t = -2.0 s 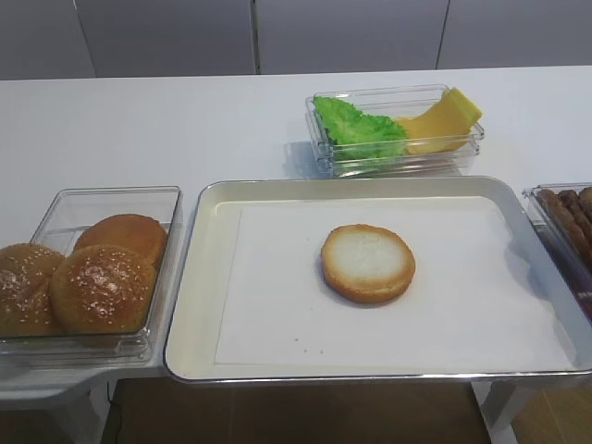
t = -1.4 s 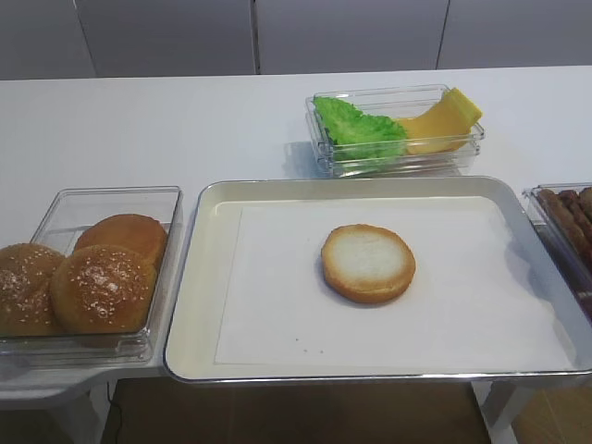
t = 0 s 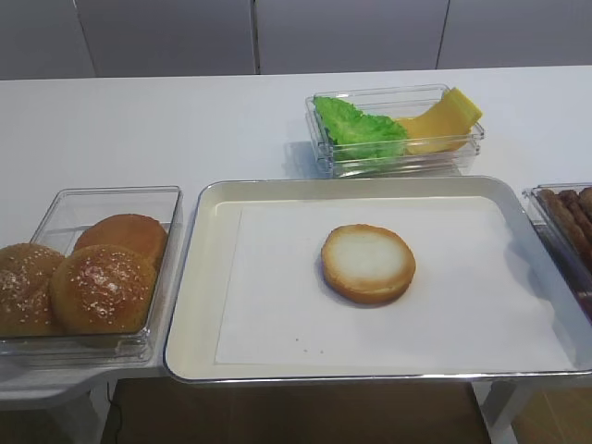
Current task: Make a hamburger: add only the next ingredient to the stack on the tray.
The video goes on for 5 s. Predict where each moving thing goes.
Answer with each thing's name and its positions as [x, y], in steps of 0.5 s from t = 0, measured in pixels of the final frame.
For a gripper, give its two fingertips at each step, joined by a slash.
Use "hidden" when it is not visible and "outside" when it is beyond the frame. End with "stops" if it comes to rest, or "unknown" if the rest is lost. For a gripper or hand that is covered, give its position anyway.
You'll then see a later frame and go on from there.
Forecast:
green lettuce leaf: [359, 129] [359, 129] [359, 129] [359, 129] [360, 129] [361, 130] [362, 130] [348, 117] [364, 88] [406, 120] [433, 209]
robot's right gripper: outside outside [354, 25]/[386, 31] [309, 88]/[335, 93] [299, 96]/[326, 98] [313, 106]/[328, 106] [321, 107]/[321, 107] [327, 76]/[327, 76] [350, 11]/[350, 11] [395, 46]/[395, 46] [425, 155]/[426, 155]

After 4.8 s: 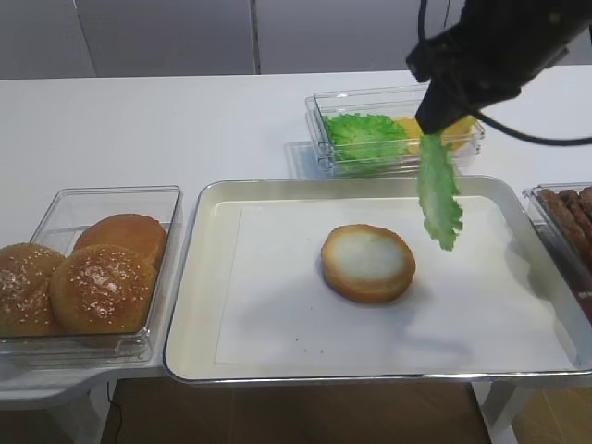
green lettuce leaf: [438, 191] [426, 237] [416, 252] [399, 255] [389, 256] stops
robot's right gripper: [422, 119]/[422, 119] [422, 178]/[422, 178] [393, 188]/[393, 188] [378, 180]/[378, 180] [350, 179]/[390, 177] [435, 183]/[481, 170] [533, 167]/[580, 147] [575, 164]/outside outside outside outside

